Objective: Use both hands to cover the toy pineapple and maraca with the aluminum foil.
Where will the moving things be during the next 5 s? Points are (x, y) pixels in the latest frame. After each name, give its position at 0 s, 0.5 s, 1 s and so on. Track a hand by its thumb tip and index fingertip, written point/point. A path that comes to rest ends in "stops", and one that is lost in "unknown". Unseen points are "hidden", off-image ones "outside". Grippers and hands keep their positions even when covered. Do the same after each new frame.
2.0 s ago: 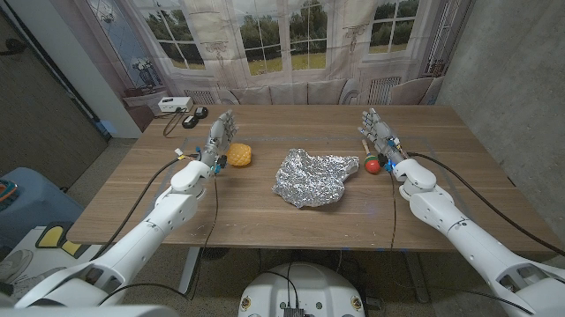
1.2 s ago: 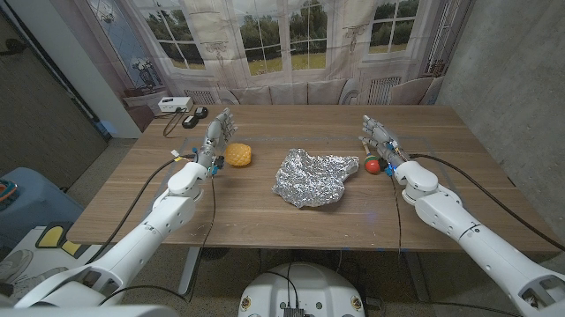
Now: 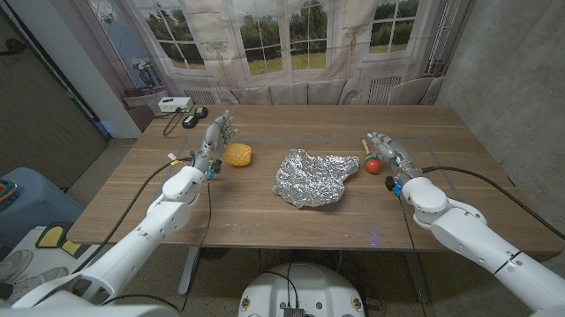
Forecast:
colorful wooden maraca: (371, 159) (373, 166) (382, 172) (382, 175) hidden hidden hidden (384, 177) (384, 177) hidden hidden
left robot hand: (222, 123)/(228, 111) (222, 123)/(228, 111) (222, 122)/(229, 110) (221, 122)/(228, 109) (218, 121)/(225, 109) (215, 121)/(222, 108) (212, 121)/(220, 108) (210, 120)/(218, 107) stops
right robot hand: (373, 144)/(368, 134) (377, 153)/(370, 142) (379, 158)/(372, 148) (376, 161)/(369, 152) (370, 162)/(364, 154) (365, 163)/(359, 156) (359, 163)/(354, 157) (357, 162)/(352, 157) (354, 162)/(351, 157) (354, 159)/(352, 154) (355, 156)/(354, 150)

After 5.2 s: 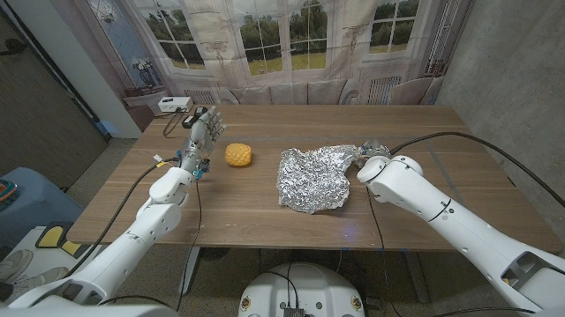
crumpled aluminum foil sheet: (314, 178) (308, 169) (299, 162) (286, 157) (274, 155) (263, 153) (251, 151) (239, 150) (229, 149) (224, 147) (221, 145)
left robot hand: (207, 120)/(215, 107) (206, 118)/(214, 105) (202, 117)/(212, 103) (197, 118)/(206, 104) (192, 120)/(200, 106) (187, 123)/(196, 108) (184, 125)/(192, 112) (180, 128)/(189, 115) (186, 131)/(184, 122) (187, 138)/(180, 132) (182, 141)/(177, 137)
right robot hand: (355, 155)/(355, 149) (348, 144)/(349, 139) (340, 135)/(340, 130) (326, 126)/(328, 119) (307, 118)/(309, 111) (289, 112)/(291, 105) (273, 109)/(273, 101) (256, 105)/(256, 98) (245, 103)/(243, 96) (240, 101)/(239, 94) (240, 100)/(239, 93)

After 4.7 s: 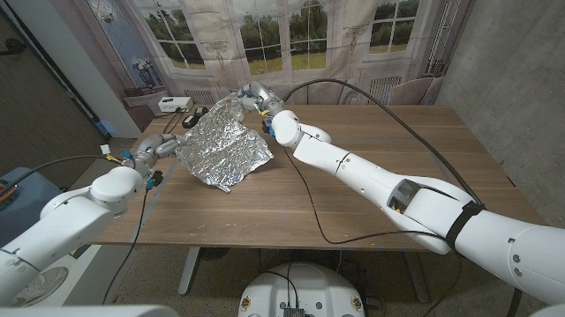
crumpled aluminum foil sheet: (222, 146) (221, 144) (225, 137) (229, 130) (228, 127) (225, 129) (226, 130) stops
left robot hand: (185, 141)/(177, 137) (181, 142)/(177, 137) (188, 136)/(183, 133) (192, 133)/(188, 130) (193, 135)/(189, 131) (192, 138)/(188, 136) (193, 141)/(190, 138) (194, 143)/(191, 140) stops
right robot hand: (239, 100)/(238, 93) (241, 100)/(240, 92) (243, 101)/(240, 90) (244, 100)/(246, 85) (245, 99)/(252, 82) (246, 96)/(247, 84) (237, 103)/(231, 91) (230, 127)/(228, 111) (226, 137)/(225, 119) stops

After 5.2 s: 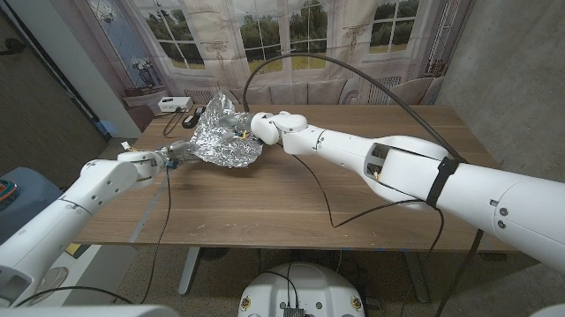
crumpled aluminum foil sheet: (225, 135) (227, 137) (229, 137) (230, 142) (230, 143) (229, 143) (229, 144) (229, 144) (230, 144) (231, 145) (234, 147)
left robot hand: (197, 146)/(193, 143) (198, 147)/(195, 142) (201, 147)/(197, 141) (201, 148)/(198, 139) (195, 143)/(194, 136) (188, 138)/(190, 132) (192, 124)/(185, 114) (203, 126)/(199, 105) (207, 131)/(208, 112) (209, 136)/(215, 121) (211, 140)/(219, 127)
right robot hand: (226, 138)/(222, 122) (230, 140)/(227, 124) (236, 142)/(232, 126) (234, 145)/(229, 130) (232, 146)/(227, 131) (230, 147)/(225, 132) (230, 147)/(225, 132) (230, 146)/(226, 131) stops

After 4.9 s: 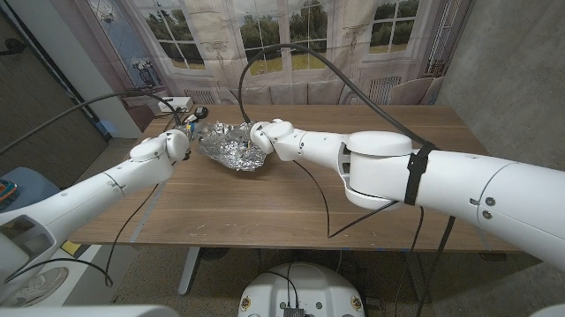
crumpled aluminum foil sheet: (233, 146) (236, 150) (240, 150) (243, 151) (244, 151) (244, 153) (246, 155) (246, 157) (246, 158) (245, 154) (244, 153)
left robot hand: (210, 139)/(218, 126) (215, 144)/(223, 129) (218, 145)/(228, 129) (221, 146)/(231, 129) (223, 147)/(233, 129) (225, 149)/(234, 130) (228, 151)/(237, 134) (229, 152)/(237, 135) (228, 152)/(233, 133) (229, 149)/(229, 128) (229, 146)/(226, 124)
right robot hand: (234, 145)/(230, 131) (237, 144)/(232, 130) (242, 145)/(239, 130) (245, 145)/(243, 130) (247, 145)/(247, 130) (248, 145)/(248, 131) (249, 146)/(249, 132) (251, 150)/(250, 134) (252, 151)/(251, 135) (250, 149)/(249, 132) (249, 146)/(248, 131)

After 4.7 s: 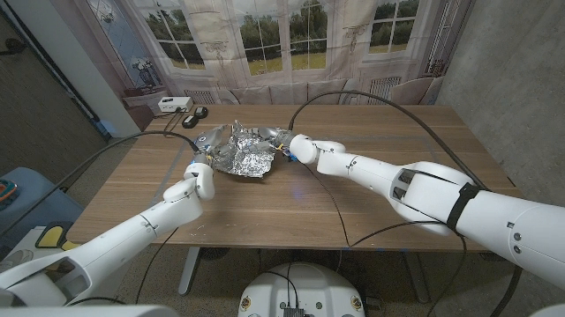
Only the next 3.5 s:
left robot hand: (230, 147)/(227, 126) (229, 145)/(225, 123) (228, 144)/(224, 121) (227, 142)/(222, 118) (228, 130)/(217, 111) (225, 119)/(211, 105) (220, 112)/(208, 102) (213, 108)/(205, 99)
right robot hand: (250, 148)/(248, 131) (249, 145)/(247, 130) (249, 143)/(246, 129) (248, 140)/(245, 128) (251, 130)/(247, 122) (259, 120)/(253, 113) (273, 110)/(267, 102) (288, 100)/(284, 91)

